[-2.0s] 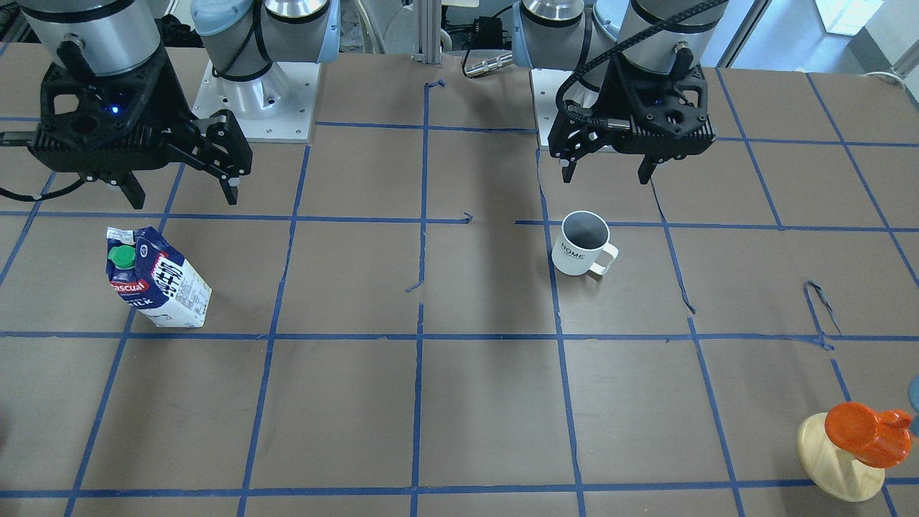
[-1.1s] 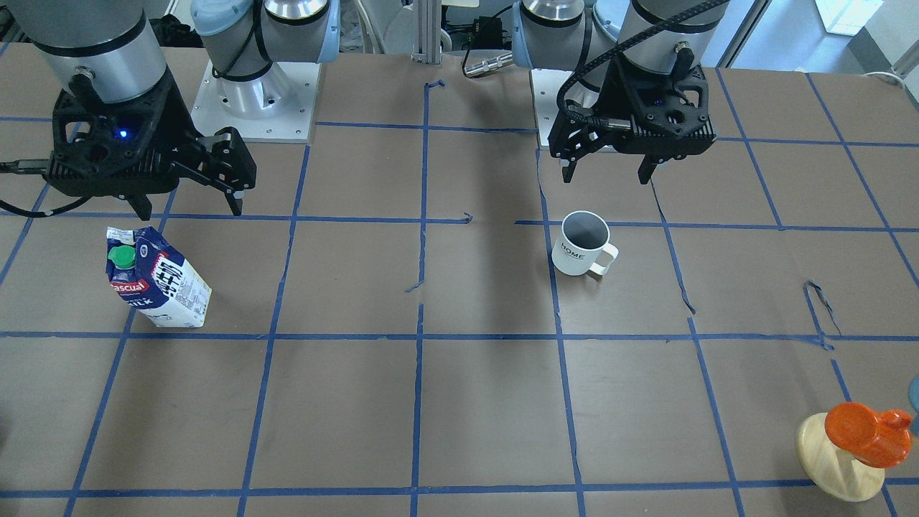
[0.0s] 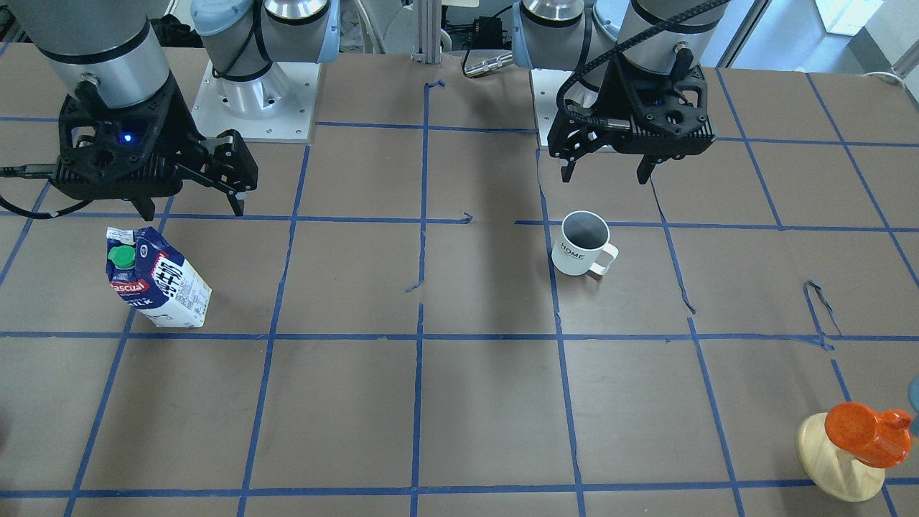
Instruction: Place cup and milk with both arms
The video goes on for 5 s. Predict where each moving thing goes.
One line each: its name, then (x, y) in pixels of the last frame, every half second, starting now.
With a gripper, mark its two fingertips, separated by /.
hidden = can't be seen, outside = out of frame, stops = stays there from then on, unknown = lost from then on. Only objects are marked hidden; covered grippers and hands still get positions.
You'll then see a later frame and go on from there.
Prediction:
white mug: (583, 244) (583, 244) (583, 244) (583, 244) (583, 244) (583, 244) (583, 244) (583, 244) (583, 244) (574, 248) (551, 256)
robot's left gripper: (641, 169)/(572, 169) (641, 169)/(573, 169) (641, 169)/(572, 169) (639, 168)/(571, 168) (639, 168)/(571, 168) (638, 168)/(570, 168) (635, 174)/(569, 174) (616, 179)/(559, 180) (599, 190)/(549, 189) (587, 190)/(548, 187) (569, 199)/(565, 199)

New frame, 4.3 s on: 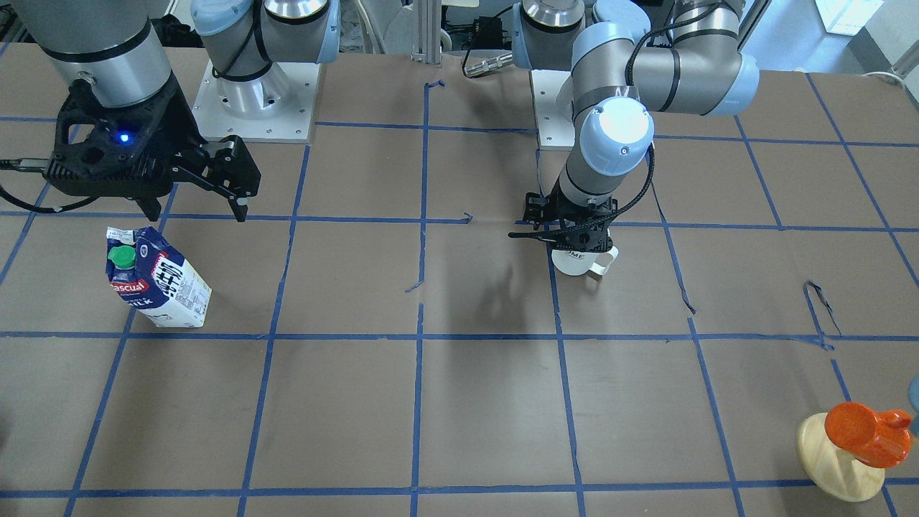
white mug: (583, 244) (561, 253) (539, 261) (509, 266) (432, 250) (424, 247) stops
robot's left gripper: (591, 189)/(548, 186) (574, 193)/(560, 192) (560, 211)/(558, 211) (495, 221)/(493, 222) (423, 204)/(421, 205) (424, 192)/(403, 197) (454, 192)/(402, 199) (535, 183)/(471, 183) (616, 159)/(549, 160) (633, 165)/(564, 163) (634, 167)/(566, 165)
robot's right gripper: (240, 215)/(161, 214) (239, 215)/(160, 214) (237, 215)/(158, 214) (237, 216)/(158, 215) (235, 215)/(156, 214) (235, 215)/(156, 214) (231, 216)/(152, 214) (191, 223)/(110, 220) (137, 231)/(63, 233) (157, 246)/(94, 248) (168, 264)/(110, 265)

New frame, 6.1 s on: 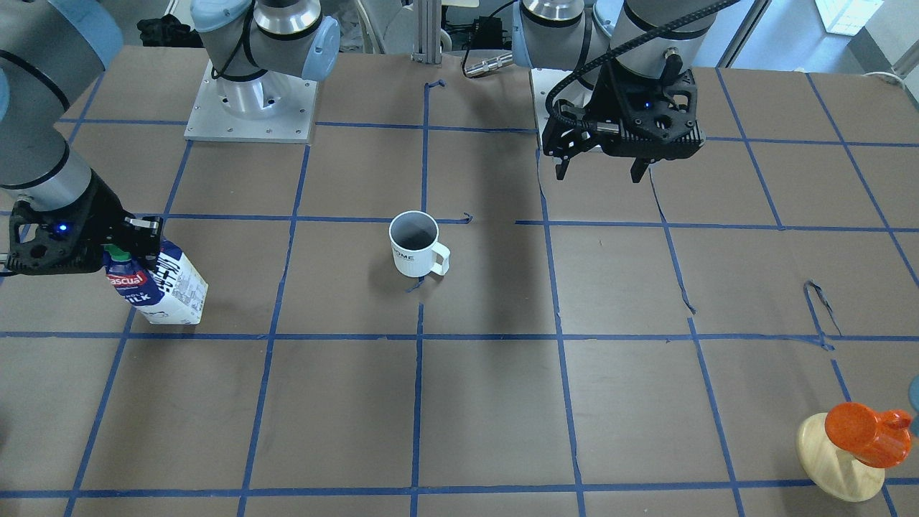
blue and white milk carton: (155, 276) (228, 262) (301, 248) (363, 235) stops
robot's right gripper: (154, 264)/(135, 266) (259, 247)/(240, 248) (348, 228)/(330, 227) (369, 219)/(352, 218) (371, 218)/(355, 218) (370, 217)/(354, 217) (378, 216)/(344, 216) (379, 221)/(325, 222) (282, 231)/(212, 230) (222, 215)/(143, 217) (233, 196)/(154, 198)

